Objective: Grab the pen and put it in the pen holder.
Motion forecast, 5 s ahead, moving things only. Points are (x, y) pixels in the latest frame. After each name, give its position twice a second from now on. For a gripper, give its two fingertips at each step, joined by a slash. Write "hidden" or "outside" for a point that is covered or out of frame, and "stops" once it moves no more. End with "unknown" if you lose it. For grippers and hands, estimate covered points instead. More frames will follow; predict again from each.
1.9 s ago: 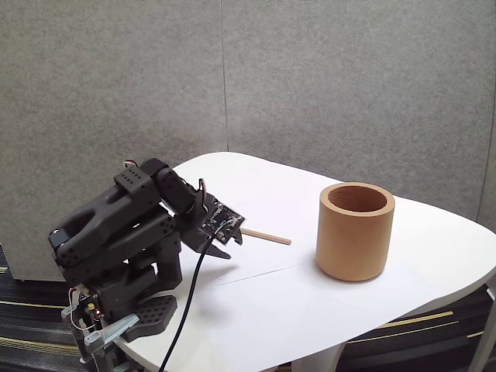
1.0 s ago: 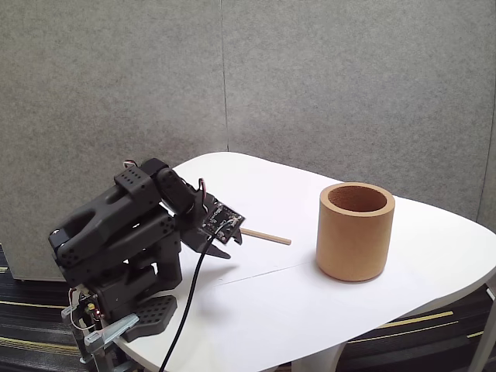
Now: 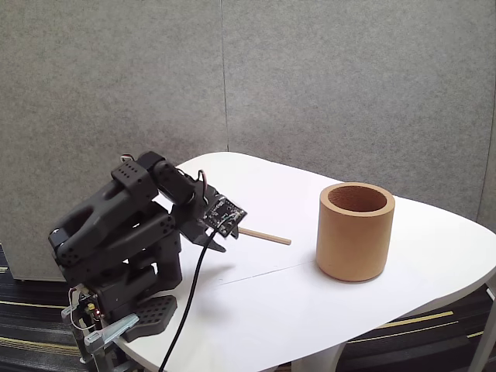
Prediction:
gripper: (222, 259)/(225, 252) (225, 235)/(228, 229) (251, 223)/(253, 217) (233, 209)/(233, 203) (239, 209)/(239, 199) (237, 232)/(239, 215) (236, 237)/(239, 220) (230, 245)/(233, 230) (224, 249)/(228, 236) (219, 256)/(223, 246) (218, 258)/(220, 254)

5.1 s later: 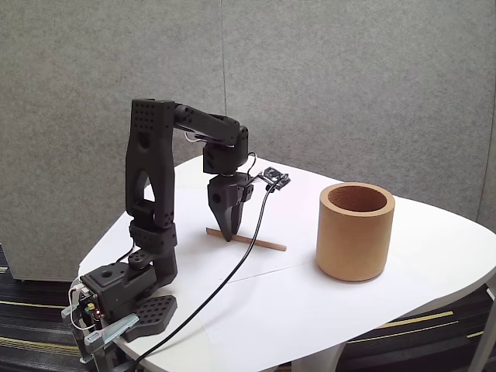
wooden pen: (246, 239) (245, 241) (244, 239) (258, 190) (264, 144) (278, 105) (322, 73) (337, 88) (351, 102) (365, 116) (373, 133)
gripper: (219, 257)/(219, 257) (218, 258)/(218, 257) (230, 240)/(231, 240) (247, 192)/(247, 192) (252, 150)/(252, 149) (264, 116)/(264, 116) (321, 86)/(321, 86) (362, 69)/(361, 69) (372, 89)/(372, 89) (361, 142)/(360, 141) (374, 150)/(374, 150)

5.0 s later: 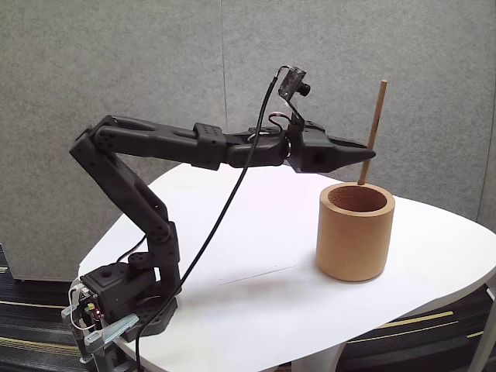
wooden pen: (373, 133) (366, 161) (369, 170) (371, 167) (371, 166) (371, 166) (371, 167) (372, 189) (374, 217) stops
gripper: (374, 150)/(374, 150) (367, 170)/(367, 170) (380, 183)/(380, 183) (374, 182)/(374, 181) (372, 182)/(372, 181) (373, 182)/(372, 182) (372, 184)/(372, 183) (373, 184)/(367, 179) (373, 184)/(366, 178) (379, 170)/(371, 164) (397, 105)/(389, 101)

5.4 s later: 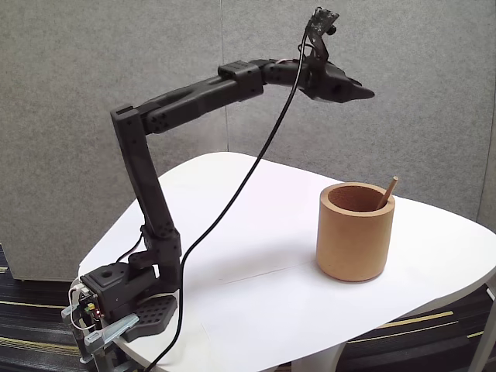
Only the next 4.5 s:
gripper: (371, 96)/(363, 90) (303, 115)/(299, 105) (252, 210)/(255, 199) (227, 261)/(232, 251) (221, 272)/(227, 262) stops

